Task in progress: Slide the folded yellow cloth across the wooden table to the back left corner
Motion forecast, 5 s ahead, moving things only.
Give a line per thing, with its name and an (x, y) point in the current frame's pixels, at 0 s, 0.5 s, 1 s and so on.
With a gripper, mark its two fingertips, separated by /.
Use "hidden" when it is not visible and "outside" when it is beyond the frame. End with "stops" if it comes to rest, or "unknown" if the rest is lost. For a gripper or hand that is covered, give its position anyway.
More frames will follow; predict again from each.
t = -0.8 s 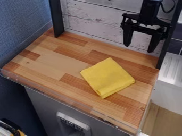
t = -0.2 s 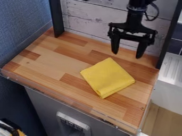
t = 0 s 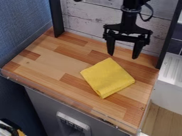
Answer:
folded yellow cloth: (107, 78) (107, 78) (107, 78) (107, 78) (106, 78) (88, 64) (74, 55) (65, 49) (63, 48) (62, 49) (62, 50)
black robot gripper: (111, 55)/(134, 59) (107, 57)/(126, 59) (106, 66)/(111, 66) (105, 78)/(108, 78) (102, 83)/(106, 84) (83, 69)/(86, 70) (68, 59)/(71, 60) (59, 53)/(61, 53) (53, 48)/(60, 50) (47, 43)/(59, 46) (43, 40)/(59, 45)

